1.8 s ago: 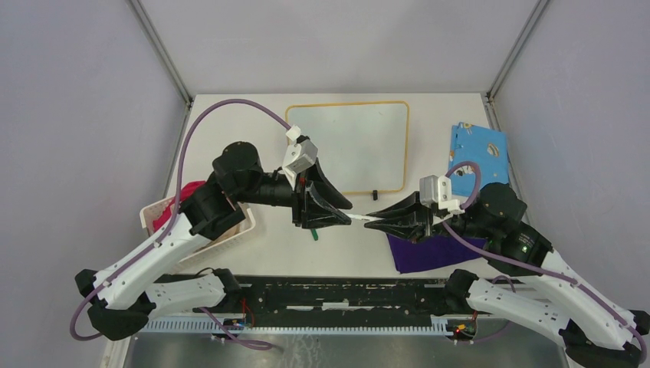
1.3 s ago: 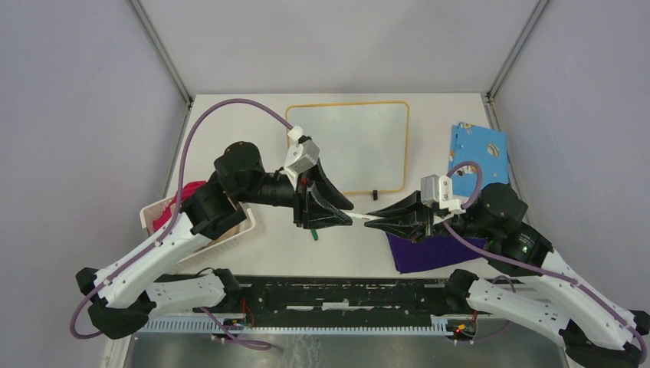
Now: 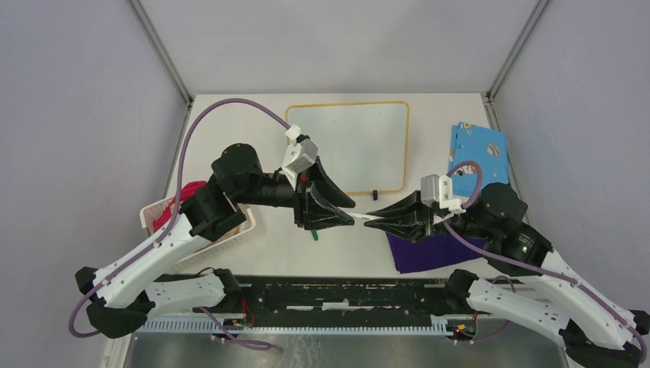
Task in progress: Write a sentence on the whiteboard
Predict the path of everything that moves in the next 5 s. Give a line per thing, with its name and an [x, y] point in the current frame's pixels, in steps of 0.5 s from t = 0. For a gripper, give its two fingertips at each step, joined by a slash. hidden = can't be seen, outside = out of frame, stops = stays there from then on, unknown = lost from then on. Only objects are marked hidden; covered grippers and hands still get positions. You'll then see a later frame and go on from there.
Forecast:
white marker: [373, 218] [373, 218] [374, 218] [373, 218] [361, 206] [346, 192] [351, 193] [360, 195] stops
robot's left gripper: [356, 204]/[355, 220] [355, 209]/[355, 216] [356, 209]/[355, 218] [355, 213]/[355, 213] [337, 202]/[337, 202] [320, 194]/[320, 194] [327, 193]/[327, 193] [335, 194]/[335, 194] stops
robot's right gripper: [364, 220]/[364, 217] [364, 220]/[364, 217] [364, 220]/[364, 217] [364, 220]/[364, 216] [370, 227]/[373, 195] [364, 211]/[367, 181] [357, 209]/[357, 181] [357, 197]/[356, 179] [356, 194]/[357, 180] stops

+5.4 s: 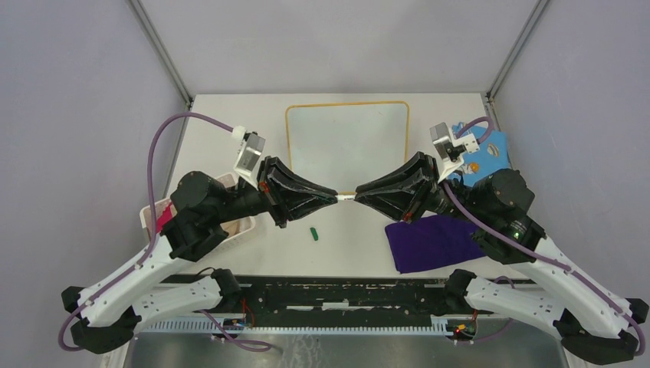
white marker: [362, 196] [361, 198] [359, 199] [390, 161] [392, 161] [398, 168] [399, 171] [398, 170] [396, 169] [392, 171] [384, 177]
robot's left gripper: [338, 193]/[338, 193] [341, 194]/[341, 194] [340, 181]/[343, 203] [281, 160]/[299, 186] [263, 171]/[293, 177] [274, 171]/[305, 175] [276, 152]/[310, 161] [271, 150]/[302, 160] [263, 139]/[288, 135] [278, 143]/[295, 140] [288, 152]/[301, 154]
robot's right gripper: [357, 195]/[357, 189] [359, 197]/[359, 194] [361, 197]/[362, 194] [393, 157]/[395, 155] [391, 154]/[394, 153] [397, 163]/[400, 162] [398, 168]/[401, 167] [397, 169]/[400, 168] [395, 169]/[398, 168] [392, 171]/[394, 170] [382, 177]/[384, 175]

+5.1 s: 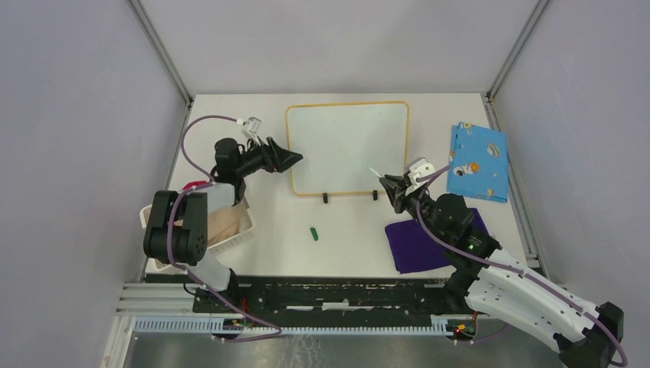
white marker: [383, 178] [378, 180] [373, 180] [369, 182] [362, 181] [351, 171] [348, 166] [351, 168] [356, 169] [359, 170] [362, 170]
robot's left gripper: [290, 154]/[301, 156] [298, 160]/[306, 162] [301, 167]/[307, 169] [302, 167]/[306, 169] [304, 171]/[306, 172] [305, 172]/[307, 173] [309, 175]/[310, 175] [306, 173]/[311, 176] [294, 160]/[305, 165] [256, 143]/[277, 139] [228, 138]/[251, 124]
robot's right gripper: [381, 177]/[383, 176] [374, 180]/[376, 178] [371, 179]/[373, 177] [366, 182]/[369, 180] [362, 182]/[364, 180] [347, 166]/[349, 164] [346, 163]/[348, 162] [350, 166]/[352, 164] [353, 166]/[356, 165] [359, 167]/[361, 166] [360, 168]/[363, 167]

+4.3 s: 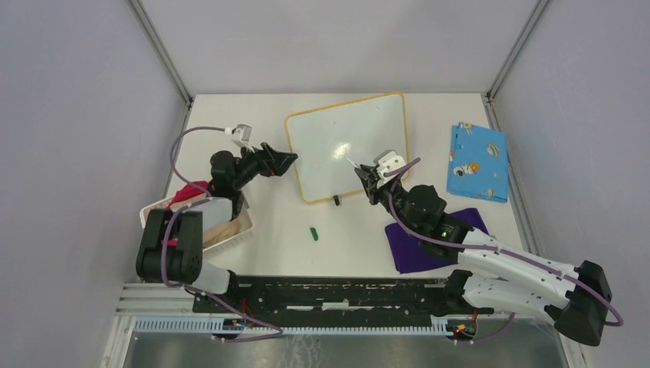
robot's left gripper: [279, 153]/[295, 154] [229, 139]/[252, 126] [243, 144]/[266, 134] [280, 166]/[298, 167] [291, 172]/[304, 174] [297, 168]/[308, 169] [303, 169]/[308, 172] [308, 170]/[310, 172] [311, 170]/[311, 170] stops

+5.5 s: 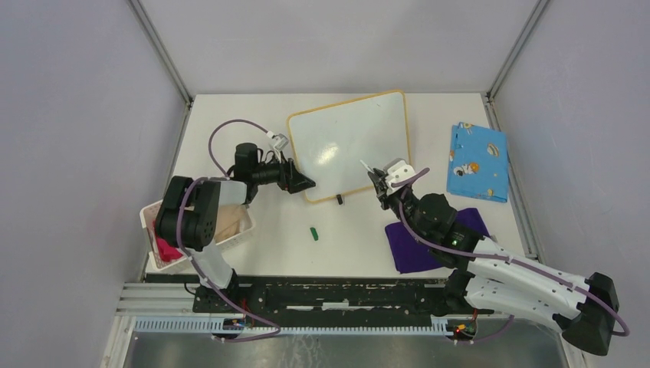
white marker: [371, 172] [372, 171] [374, 172] [400, 171] [409, 171] [409, 171] [408, 172] stops
yellow-framed whiteboard: [350, 145] [350, 145] [350, 145] [350, 145] [350, 145] [350, 145] [349, 146] [348, 149] [349, 150] [354, 157] [359, 163]
robot's left gripper: [305, 176]/[315, 184] [270, 164]/[292, 168] [275, 164]/[301, 160] [332, 199]/[350, 199] [342, 205]/[358, 205] [331, 206]/[351, 205] [329, 202]/[342, 201] [326, 203]/[333, 202] [326, 202]/[328, 202] [330, 209]/[333, 209] [327, 218]/[342, 217]
robot's right gripper: [369, 171]/[372, 169] [371, 171]/[374, 169] [374, 171]/[376, 170] [401, 172]/[403, 171] [408, 173]/[411, 172] [408, 173]/[410, 172] [407, 174]/[410, 173] stops

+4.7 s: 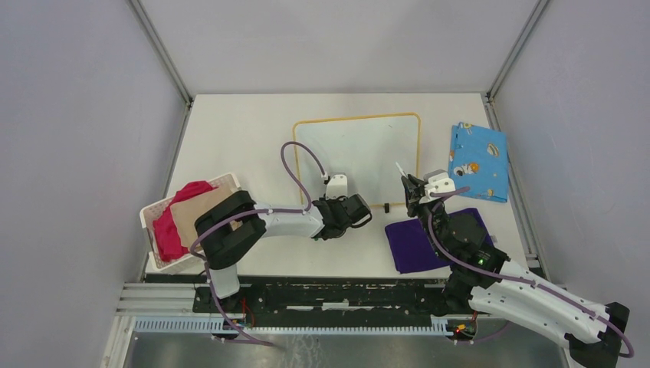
white marker: [404, 175] [404, 173] [405, 170] [402, 171] [398, 172] [392, 174] [391, 173] [387, 174] [385, 174] [383, 172] [379, 173]
robot's left gripper: [334, 215]/[337, 214] [321, 215]/[346, 215] [288, 185]/[321, 184] [231, 157]/[263, 145] [253, 143]/[281, 138] [266, 139]/[287, 134] [289, 145]/[300, 148] [301, 153]/[305, 156] [313, 162]/[314, 166] [315, 169]/[316, 171] [316, 172]/[316, 173]
robot's right gripper: [403, 176]/[405, 175] [403, 175]/[405, 174] [404, 171]/[407, 170] [399, 172]/[402, 171] [396, 173]/[399, 172] [390, 175]/[392, 173] [389, 173]/[391, 171] [385, 173]/[387, 172] [384, 173]/[387, 172] [381, 172]/[384, 171] [379, 172]/[381, 170]

